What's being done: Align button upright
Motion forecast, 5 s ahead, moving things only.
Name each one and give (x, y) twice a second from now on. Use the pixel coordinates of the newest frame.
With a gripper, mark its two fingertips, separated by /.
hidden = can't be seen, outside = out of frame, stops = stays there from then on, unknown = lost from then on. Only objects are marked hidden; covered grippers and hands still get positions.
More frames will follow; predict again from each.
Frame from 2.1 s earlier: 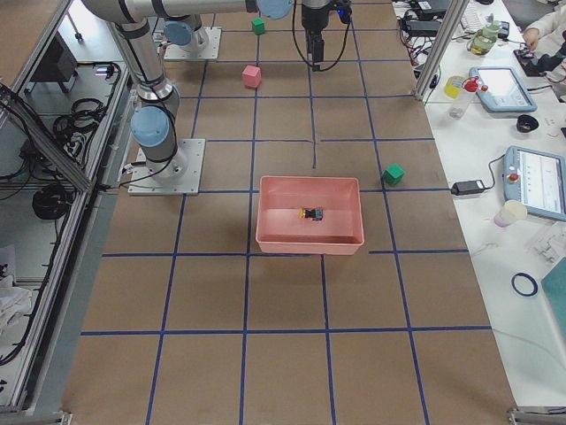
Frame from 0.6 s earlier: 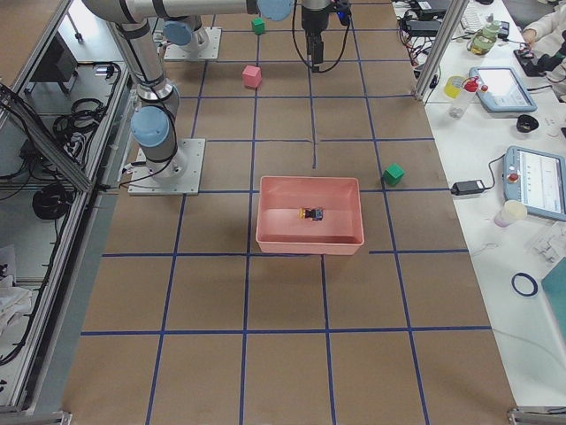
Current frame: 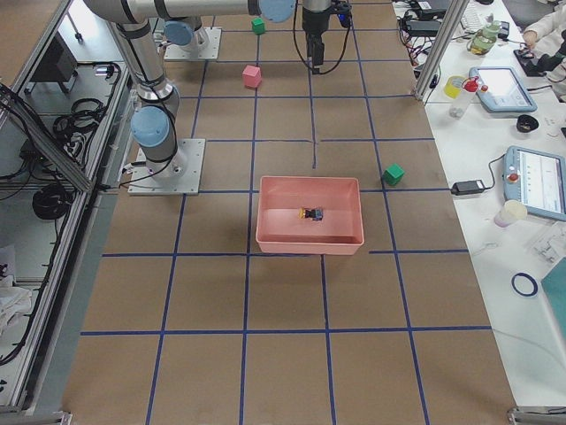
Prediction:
yellow-capped push button: (311, 213) (311, 213) (311, 213) (311, 213) (311, 213) (311, 213) (311, 213) (311, 213) (311, 213) (312, 212) (317, 200)
robot's right gripper: (311, 58)/(316, 74) (313, 59)/(317, 76) (320, 90)/(322, 109) (331, 142)/(334, 163) (329, 177)/(331, 200) (321, 196)/(321, 218) (311, 202)/(311, 224) (305, 206)/(304, 227) (302, 209)/(301, 230) (301, 216)/(301, 226) (304, 206)/(304, 216)

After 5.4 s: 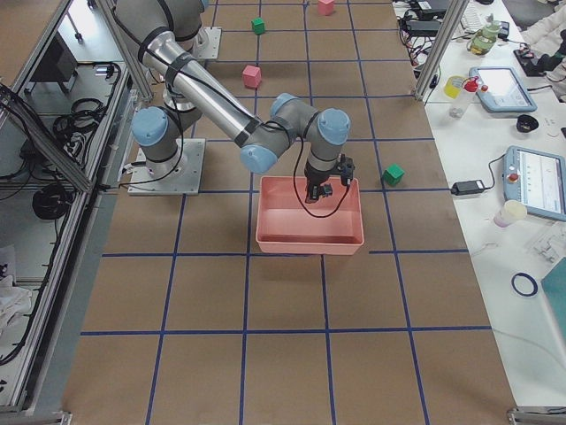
yellow-capped push button: (320, 190) (339, 142) (341, 116) (341, 94) (339, 88) (334, 90) stops
robot's left gripper: outside outside outside outside outside outside outside outside outside/(310, 0) (316, 10)/(318, 21) (318, 35)/(319, 47)
robot's right gripper: (309, 193)/(308, 203) (328, 144)/(328, 153) (332, 105)/(332, 113) (333, 92)/(332, 99) (332, 84)/(331, 91) (328, 88)/(326, 94) (325, 87)/(322, 96) (323, 72)/(320, 87) (319, 73)/(316, 88) (311, 69)/(312, 84) (310, 70)/(314, 86)

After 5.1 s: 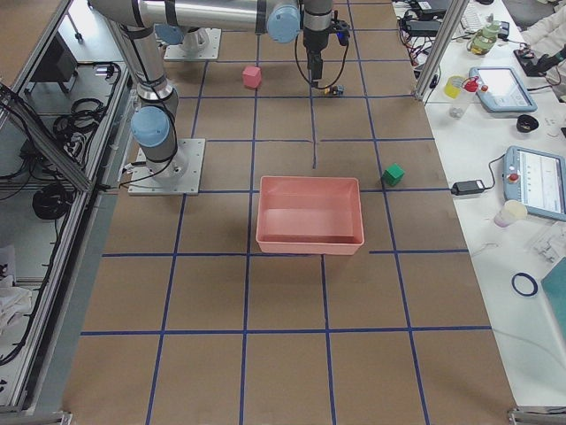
yellow-capped push button: (333, 90) (333, 90) (333, 90) (333, 90) (333, 90) (334, 90) (335, 88) (335, 82) (334, 74) (323, 74) (316, 78)
robot's left gripper: (317, 42)/(319, 53) (320, 62)/(321, 73) (326, 74)/(327, 85) (329, 82)/(331, 93) (331, 83)/(331, 95) (329, 85)/(330, 97) (331, 88)/(331, 94) (336, 79)/(336, 84) (334, 72)/(337, 75) (316, 74)/(324, 76) (310, 77)/(319, 79)
robot's right gripper: (311, 70)/(314, 86) (314, 61)/(318, 78) (306, 57)/(309, 74) (300, 56)/(303, 73) (299, 57)/(302, 73) (299, 58)/(301, 74) (298, 60)/(301, 76) (299, 59)/(301, 75) (299, 56)/(302, 72) stops

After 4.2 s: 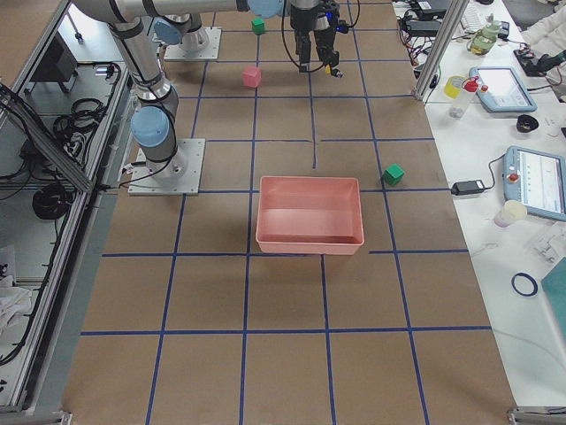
yellow-capped push button: (333, 72) (319, 75) (315, 80) (312, 85) (311, 88) stops
robot's left gripper: (329, 72)/(334, 74) (314, 75)/(321, 76) (310, 80)/(318, 82) (307, 84)/(315, 86) (306, 86)/(313, 88) (305, 87)/(314, 89) (313, 75)/(330, 77) (327, 46)/(344, 45) (311, 17)/(324, 18) outside outside

